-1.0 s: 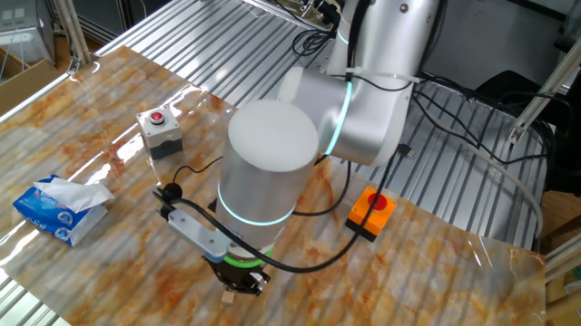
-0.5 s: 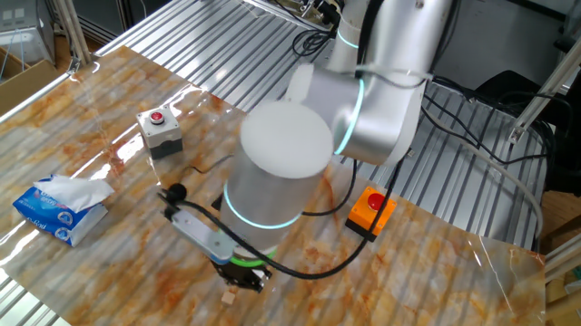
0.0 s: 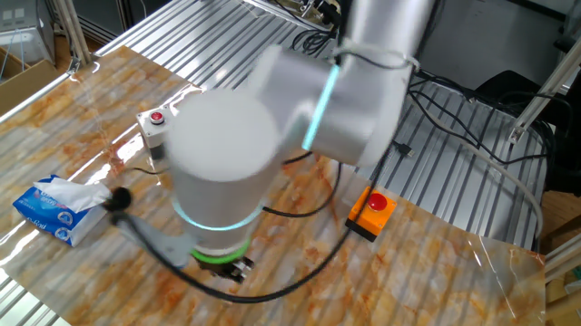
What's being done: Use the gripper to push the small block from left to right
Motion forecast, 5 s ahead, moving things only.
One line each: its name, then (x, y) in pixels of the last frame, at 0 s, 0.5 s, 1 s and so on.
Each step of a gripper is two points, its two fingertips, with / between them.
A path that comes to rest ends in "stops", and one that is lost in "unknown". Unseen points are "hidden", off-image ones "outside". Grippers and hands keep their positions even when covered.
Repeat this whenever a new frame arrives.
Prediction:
gripper: (216, 271)/(216, 271) (213, 245)/(213, 245) (211, 227)/(211, 227) (215, 228)/(208, 224) (220, 231)/(204, 219) stops

